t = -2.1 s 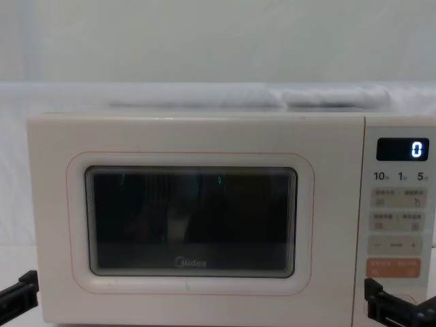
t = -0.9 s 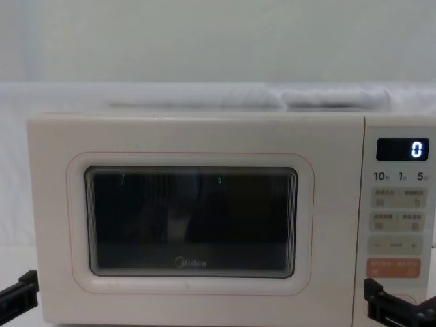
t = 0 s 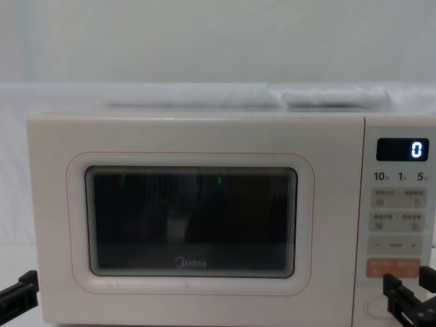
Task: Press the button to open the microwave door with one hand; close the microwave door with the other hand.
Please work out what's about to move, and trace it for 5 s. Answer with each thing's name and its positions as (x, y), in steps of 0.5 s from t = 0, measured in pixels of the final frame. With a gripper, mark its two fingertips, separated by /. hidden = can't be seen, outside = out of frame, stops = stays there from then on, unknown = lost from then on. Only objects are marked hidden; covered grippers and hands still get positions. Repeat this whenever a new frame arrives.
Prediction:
right gripper: (388, 281)/(423, 275) (407, 281)/(415, 279) (407, 281)/(415, 279) (404, 245)/(412, 244) (395, 265)/(402, 263) (384, 289)/(391, 287) (375, 308)/(382, 306) (381, 311)/(387, 309) (384, 309)/(390, 308) (385, 307)/(392, 306) (386, 306)/(393, 305)

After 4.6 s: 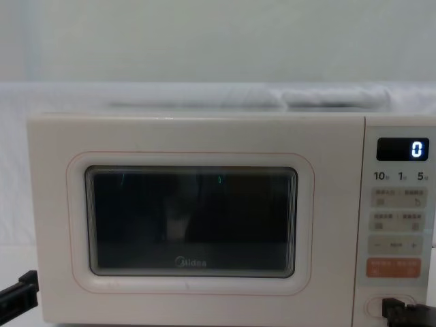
cream microwave door: (196, 221) (196, 221) (196, 221) (195, 225) (195, 234) (118, 240) (41, 246) (28, 247) stops

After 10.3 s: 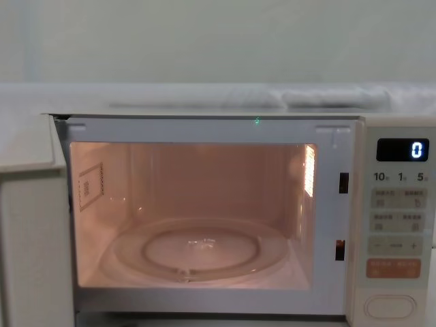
cream microwave door: (30, 247) (30, 247) (30, 247) (67, 248) (130, 248) (176, 243) (193, 237) (196, 232) (197, 229) (197, 226) (197, 223)
left gripper: outside outside outside (42, 191)/(46, 199) (103, 188)/(108, 195) (210, 173)/(216, 179) (290, 162)/(295, 168) (327, 160)/(333, 165) (340, 157)/(346, 162) (338, 153)/(344, 158) (335, 150)/(342, 155)

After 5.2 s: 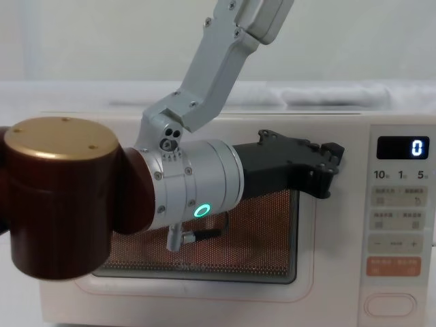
left gripper: (334, 149)/(341, 154) (327, 146)/(334, 151) (320, 148)/(327, 152) (334, 134)/(341, 139) (323, 123)/(331, 126) (254, 136)/(263, 139) (133, 174)/(142, 177) (31, 217)/(39, 219) (1, 244)/(8, 245) (0, 263)/(7, 264) (0, 282)/(6, 282)

